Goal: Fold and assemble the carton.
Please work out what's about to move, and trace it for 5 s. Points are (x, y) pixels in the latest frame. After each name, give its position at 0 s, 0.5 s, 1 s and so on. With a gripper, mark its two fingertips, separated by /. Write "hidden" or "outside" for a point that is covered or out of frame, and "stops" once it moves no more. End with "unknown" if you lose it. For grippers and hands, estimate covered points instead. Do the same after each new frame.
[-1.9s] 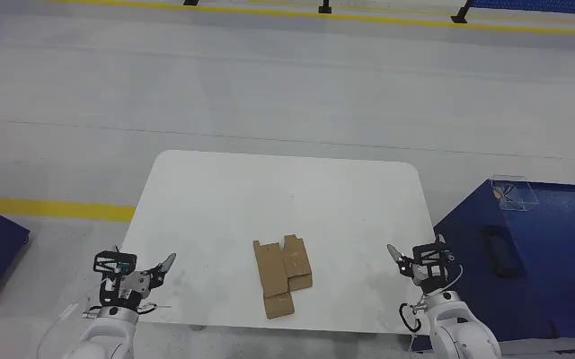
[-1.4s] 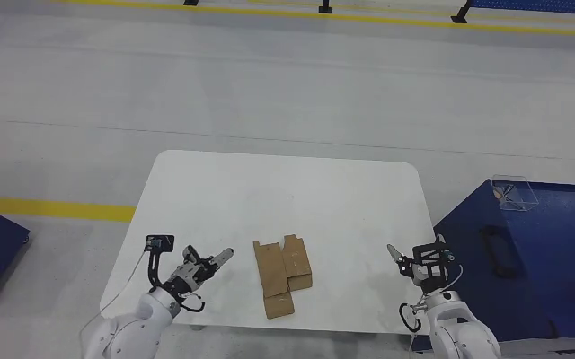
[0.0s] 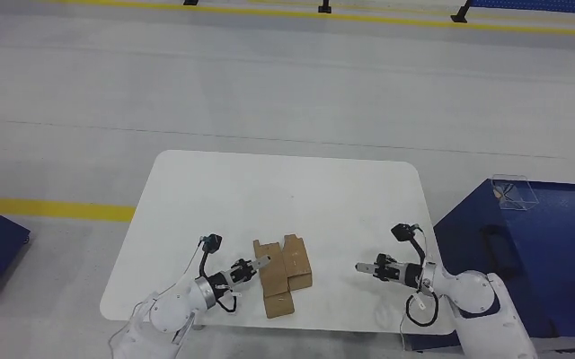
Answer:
brown cardboard carton: (282, 273) (285, 273) (288, 274) (291, 276) (295, 272) (302, 263) (308, 264) (321, 258) (346, 232) (340, 231) (322, 220)
robot's left gripper: (250, 265)/(269, 257) (257, 267)/(278, 257) (261, 275)/(282, 264) (270, 276)/(289, 265) (281, 265)/(285, 263) (290, 262)/(290, 262) (292, 263)/(292, 263) (276, 264)/(271, 252) (276, 285)/(282, 270) (283, 288)/(290, 274) (283, 288)/(290, 274)
robot's right gripper: (356, 266)/(377, 262) (329, 248)/(330, 263) (310, 256)/(322, 265) (310, 252)/(318, 268) (317, 242)/(323, 260) (333, 235)/(328, 255) (326, 253)/(317, 267) (332, 251)/(332, 251) (363, 233)/(363, 233) (358, 235)/(358, 235) (340, 221)/(340, 221)

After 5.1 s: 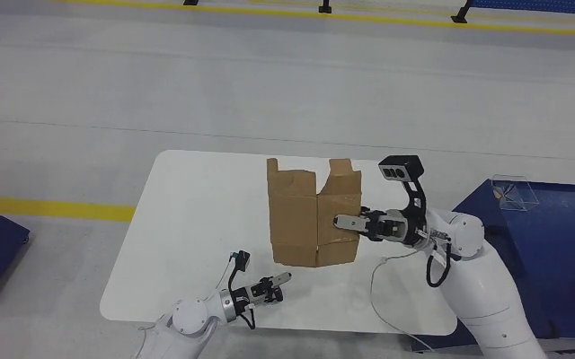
brown cardboard carton: (314, 215) (353, 235) (357, 181) (327, 178) (330, 190) (315, 195) (322, 195) (367, 192) (331, 207) (359, 226) (382, 241)
robot's right gripper: (334, 221)/(333, 220) (384, 229)/(383, 229) (353, 185)/(352, 185) (306, 177)/(306, 177) (349, 193)/(347, 193) (315, 228)/(315, 228) (319, 228)/(319, 227) (380, 199)/(381, 198) (341, 225)/(341, 225) (334, 240)/(334, 240) (402, 255)/(402, 253)

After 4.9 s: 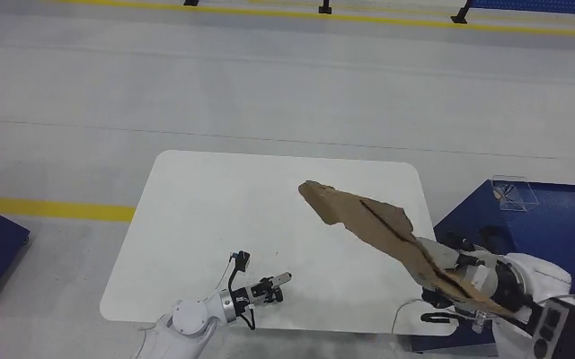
brown cardboard carton: (395, 241) (328, 238) (312, 227) (338, 196) (328, 204) (332, 225) (336, 241) (324, 258) (306, 283) (300, 288) (298, 259)
robot's left gripper: (283, 288)/(290, 274) (283, 288)/(290, 274) (283, 288)/(290, 274) (283, 288)/(290, 274) (283, 288)/(290, 274) (283, 288)/(290, 274) (283, 289)/(290, 274) (262, 267)/(244, 255) (289, 292)/(278, 281) (288, 290)/(288, 290) (284, 257)/(284, 257)
robot's right gripper: (404, 260)/(405, 259) (330, 260)/(329, 259) (337, 264)/(336, 263) (350, 189)/(349, 189) (334, 197)/(333, 198) (347, 242)/(346, 242) (355, 241)/(354, 241) (336, 266)/(335, 267) (316, 286)/(316, 286) (313, 288)/(312, 289) (357, 286)/(332, 262)

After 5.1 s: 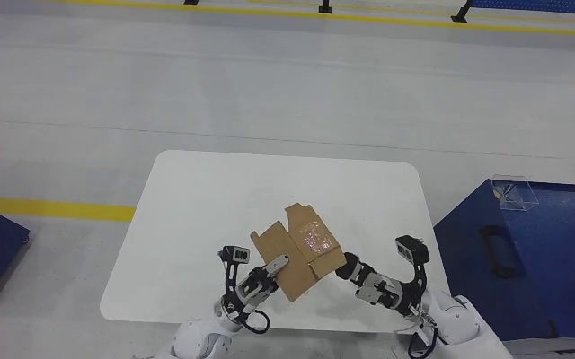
brown cardboard carton: (298, 251) (303, 261) (307, 271) (309, 277) (297, 290) (285, 323) (285, 335) (289, 333) (299, 325) (307, 321) (307, 323)
robot's left gripper: (289, 256)/(289, 256) (295, 253)/(295, 253) (298, 258)/(297, 257) (303, 268)/(274, 252) (247, 245)/(212, 238) (266, 263)/(233, 247) (279, 293)/(258, 263) (268, 277)/(252, 263) (232, 280)/(270, 303) (241, 293)/(279, 313) (265, 300)/(303, 320)
robot's right gripper: (361, 294)/(337, 261) (345, 303)/(327, 267) (324, 295)/(314, 276) (313, 283)/(312, 283) (304, 301)/(304, 301) (295, 341)/(295, 341) (293, 343)/(293, 343) (297, 329)/(297, 329) (321, 314)/(321, 314) (314, 326)/(314, 326) (309, 330)/(309, 330)

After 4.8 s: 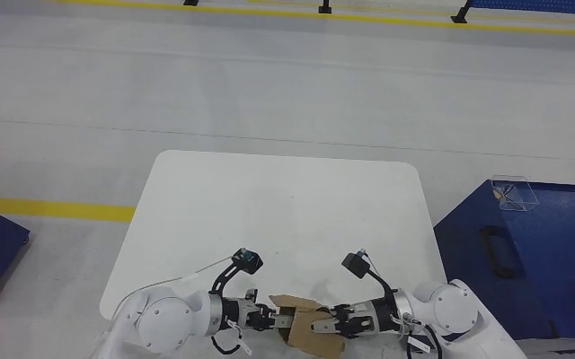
brown cardboard carton: (308, 326) (306, 318) (300, 320) (297, 319) (293, 318) (290, 317) (288, 303) (294, 270) (296, 253) (296, 253) (293, 250)
robot's left gripper: (259, 300)/(296, 323) (260, 293)/(299, 311) (242, 293)/(286, 311) (249, 295)/(291, 313) (252, 297)/(290, 313) (281, 303)/(281, 303) (287, 285)/(287, 284) (296, 273)/(296, 272) (308, 274)/(308, 273) (307, 270)/(307, 270) (305, 268)/(305, 268)
robot's right gripper: (310, 328)/(310, 328) (311, 322)/(311, 322) (306, 328)/(306, 327) (305, 332)/(305, 332) (303, 332)/(303, 332) (306, 325)/(306, 322) (356, 291)/(344, 261) (361, 257)/(363, 234) (348, 248)/(369, 233) (318, 275)/(340, 256) (326, 271)/(344, 246)

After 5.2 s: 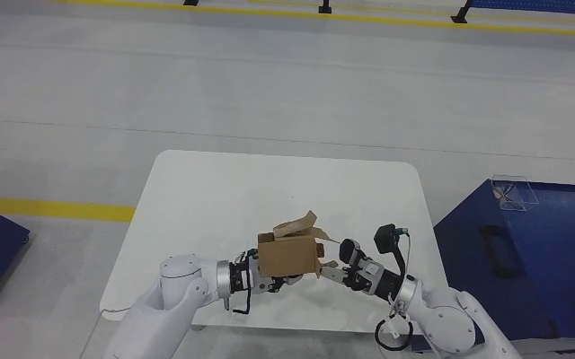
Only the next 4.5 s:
brown cardboard carton: (291, 249) (299, 260) (301, 262) (302, 265) (302, 267) (300, 265) (297, 260) (294, 255) (300, 258) (295, 255)
robot's left gripper: (305, 268)/(305, 267) (311, 280)/(311, 279) (313, 283)/(313, 282) (315, 285)/(315, 284) (314, 285)/(314, 284) (309, 271)/(309, 270) (303, 260)/(303, 260) (309, 267)/(309, 266) (313, 270)/(313, 269) (308, 266)/(308, 265)
robot's right gripper: (320, 272)/(340, 246) (330, 255)/(352, 240) (330, 249)/(352, 236) (336, 252)/(356, 236) (320, 258)/(340, 243) (323, 251)/(344, 238) (329, 252)/(352, 241) (311, 257)/(336, 243) (330, 232)/(365, 222) (314, 246)/(353, 229)

